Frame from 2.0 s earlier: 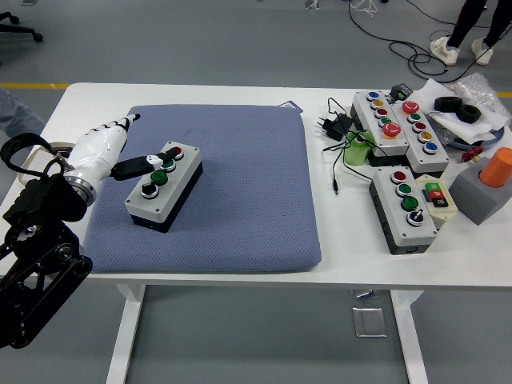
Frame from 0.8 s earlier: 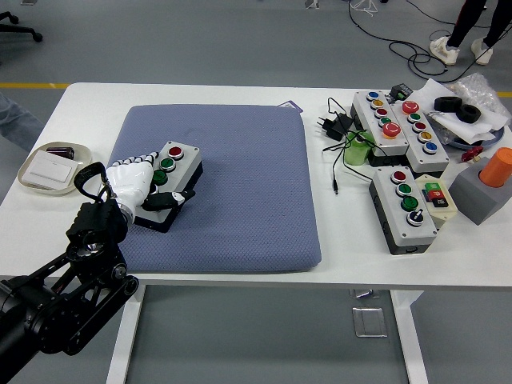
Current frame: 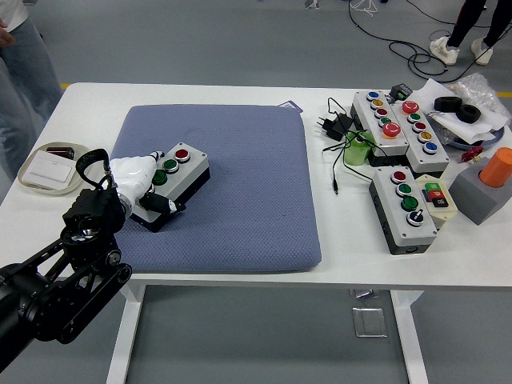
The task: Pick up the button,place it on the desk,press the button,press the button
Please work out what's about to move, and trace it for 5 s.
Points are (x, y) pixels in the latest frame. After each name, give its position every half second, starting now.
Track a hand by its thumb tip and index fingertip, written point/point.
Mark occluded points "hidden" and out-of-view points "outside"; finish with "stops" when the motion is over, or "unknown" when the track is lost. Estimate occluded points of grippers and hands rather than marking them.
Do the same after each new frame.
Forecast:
grey four-button control box: (168, 186) (184, 191) (201, 193) (199, 200) (195, 205) stops
white and black robot hand: (185, 207)/(163, 154) (182, 209)/(181, 162) (194, 212)/(207, 164) (190, 218)/(210, 172) (187, 222)/(208, 176) (190, 223)/(210, 174) (192, 214)/(211, 151) (185, 193)/(211, 149) (184, 204)/(208, 180) (183, 210)/(205, 190) (182, 211)/(203, 190)

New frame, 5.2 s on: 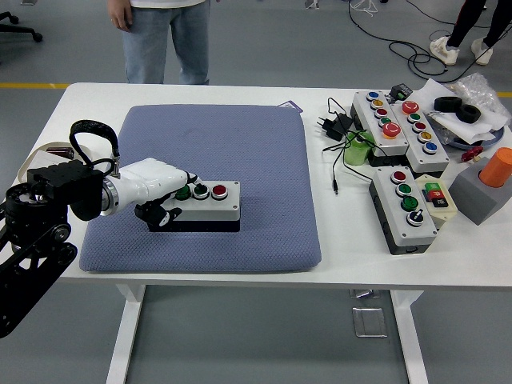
white and black robot hand: (181, 210)/(202, 190) (180, 208)/(202, 189) (180, 209)/(202, 189) (180, 213)/(201, 191) (185, 213)/(207, 191) (193, 212)/(217, 192) (195, 208)/(218, 190) (197, 214)/(220, 194) (192, 196)/(214, 173) (180, 137)/(182, 103) (160, 73)/(130, 30)

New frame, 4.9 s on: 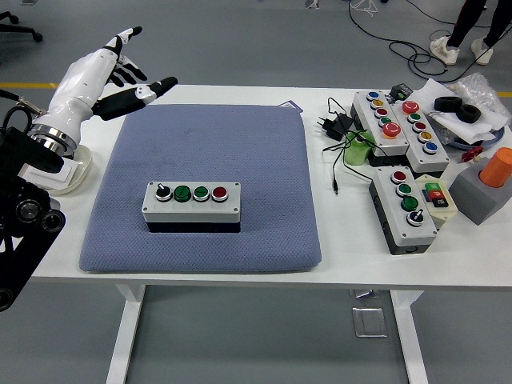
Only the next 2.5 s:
white and black robot hand: (176, 80)/(141, 29) (97, 45)/(85, 33) (79, 67)/(91, 69) (78, 79)/(96, 84) (80, 87)/(98, 92) (80, 89)/(98, 94)

